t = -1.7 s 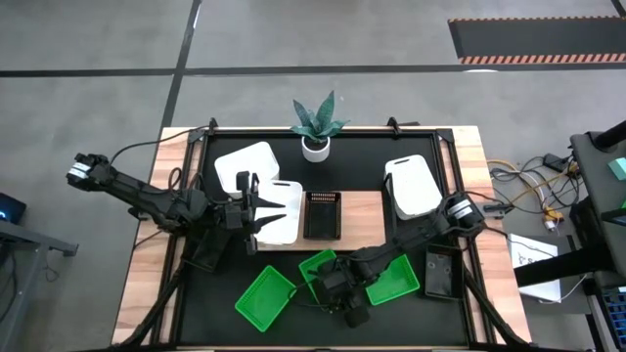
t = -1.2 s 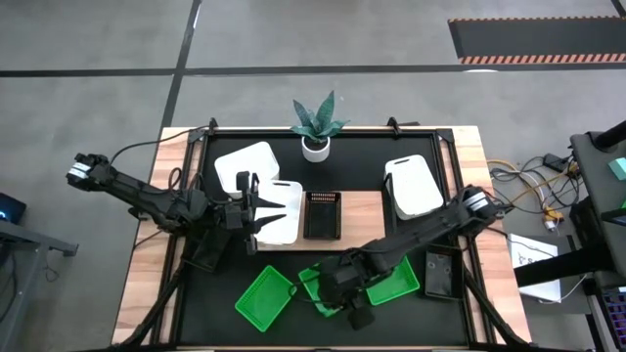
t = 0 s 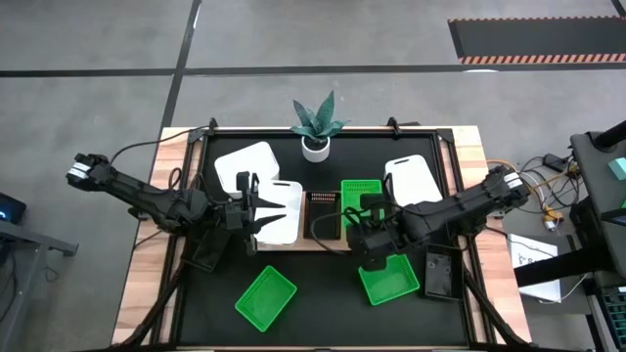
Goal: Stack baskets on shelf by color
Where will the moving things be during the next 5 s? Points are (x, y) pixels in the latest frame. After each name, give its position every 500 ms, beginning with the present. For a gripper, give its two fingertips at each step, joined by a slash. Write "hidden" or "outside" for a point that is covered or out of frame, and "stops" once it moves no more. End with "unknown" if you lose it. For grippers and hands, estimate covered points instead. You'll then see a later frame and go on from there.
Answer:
left gripper: (286, 206)/(286, 215) (286, 206)/(286, 215) (286, 206)/(286, 215) (286, 206)/(286, 215) (286, 206)/(286, 215) (286, 206)/(286, 215) (286, 206)/(286, 215) (286, 206)/(286, 215) (287, 210)/(287, 219) (290, 215)/(290, 224) (292, 221)/(292, 230)

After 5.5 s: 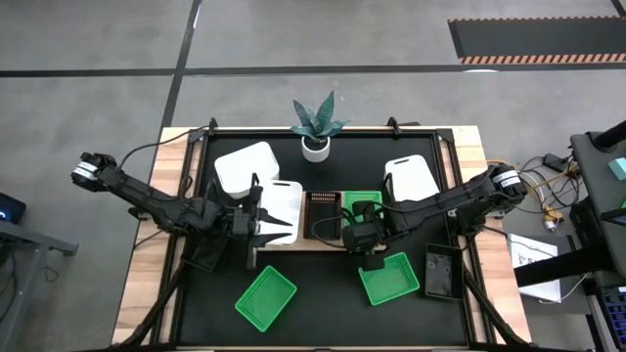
left gripper: (292, 225)/(292, 235) (292, 225)/(292, 235) (292, 224)/(292, 234) (292, 218)/(292, 228) (290, 208)/(290, 217) (285, 212)/(285, 219) (277, 233)/(275, 237) (233, 250)/(223, 251) (225, 253)/(212, 250) (223, 255)/(215, 251) (222, 252)/(219, 250)
right gripper: (342, 218)/(347, 218) (341, 219)/(350, 218) (345, 225)/(354, 222) (361, 245)/(364, 237) (367, 248)/(367, 240) stops

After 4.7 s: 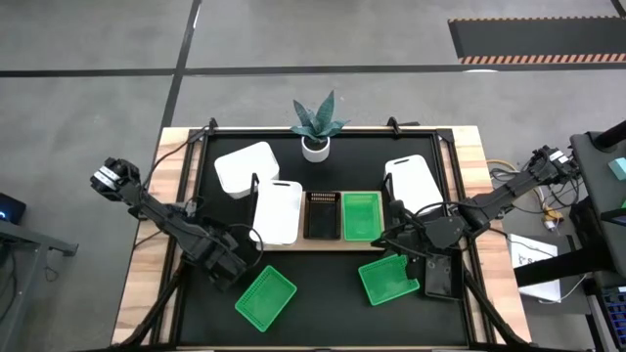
black plastic basket: (207, 245) (209, 242) (211, 238) (216, 228) (228, 208) (248, 194) (315, 205) (331, 208) (335, 228) (333, 235) (335, 248)
left gripper: (221, 254)/(217, 252) (223, 250)/(219, 249) (226, 247)/(222, 245) (231, 237)/(227, 235) (243, 218)/(239, 216) (262, 204)/(258, 202) (315, 221)/(312, 218) (329, 224)/(326, 221) (329, 241)/(326, 238) (328, 246)/(326, 243) (330, 255)/(329, 252)
right gripper: (371, 245)/(371, 241) (371, 245)/(371, 241) (371, 245)/(371, 241) (371, 245)/(371, 241) (371, 245)/(371, 241) (371, 245)/(371, 241) (371, 245)/(371, 241) (373, 244)/(373, 241) (372, 245)/(369, 238) (365, 237)/(360, 231) (353, 235)/(346, 230)

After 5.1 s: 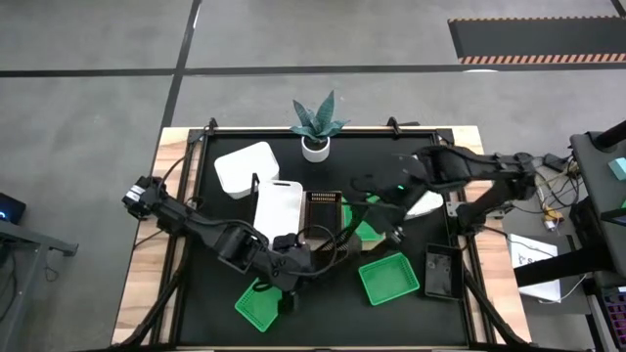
black plastic basket: (336, 251) (341, 257) (342, 258) (346, 261) (361, 269) (367, 276) (367, 277) (362, 272) (355, 261) (333, 231) (317, 213)
left gripper: (332, 257)/(331, 254) (334, 262)/(333, 259) (335, 262)/(334, 259) (337, 263)/(336, 260) (346, 271)/(346, 268) (351, 275)/(351, 272) (352, 276)/(352, 273) (350, 271)/(349, 268) (346, 262)/(344, 259) (333, 236)/(331, 234) (330, 218)/(326, 216)
right gripper: (349, 237)/(341, 231) (352, 248)/(342, 243) (357, 255)/(346, 251) (364, 259)/(354, 256) (389, 271)/(379, 269) (397, 278)/(387, 277) (396, 281)/(388, 278) (393, 279)/(386, 275) (383, 264)/(375, 258) (375, 236)/(369, 230) (380, 247)/(375, 236)

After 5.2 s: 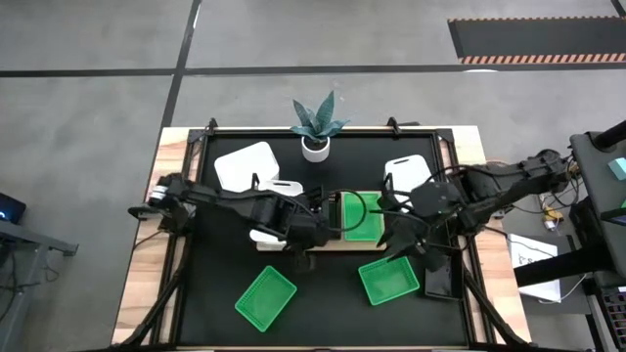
left gripper: (332, 214)/(328, 213) (335, 211)/(332, 211) (339, 213)/(335, 213) (339, 215)/(335, 215) (339, 215)/(335, 215) (338, 216)/(335, 216) (340, 217)/(333, 217) (342, 218)/(332, 218) (340, 234)/(330, 236) (336, 253)/(328, 258) (333, 273)/(327, 280)
right gripper: (384, 259)/(377, 245) (389, 274)/(379, 260) (387, 276)/(378, 262) (387, 276)/(378, 262) (387, 276)/(378, 262) (387, 276)/(378, 262) (387, 276)/(378, 262) (387, 276)/(378, 262) (383, 274)/(376, 259) (378, 273)/(373, 254) (373, 271)/(371, 250)

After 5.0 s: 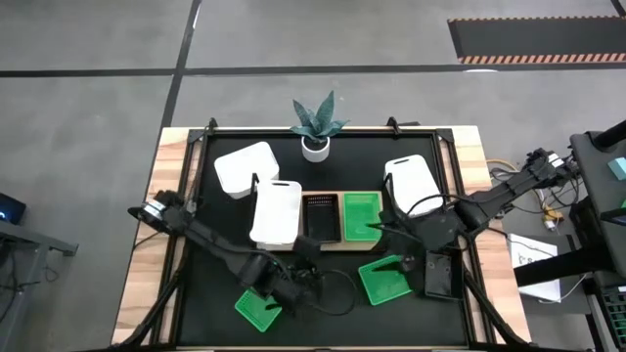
green plastic basket: (388, 279) (388, 279) (388, 279) (388, 279) (386, 279) (381, 289) (363, 311) (343, 297) (338, 237) (345, 217) (359, 208)
left gripper: (333, 273)/(327, 280) (302, 259)/(298, 267) (291, 253)/(288, 261) stops
right gripper: (373, 271)/(371, 250) (369, 295)/(366, 275) (361, 292)/(370, 277) (360, 288)/(370, 280) (363, 287)/(369, 282) (361, 298)/(365, 295) (353, 325)/(357, 322) (347, 317)/(350, 315) (342, 257)/(346, 256) (349, 237)/(353, 236) (360, 229)/(364, 228)

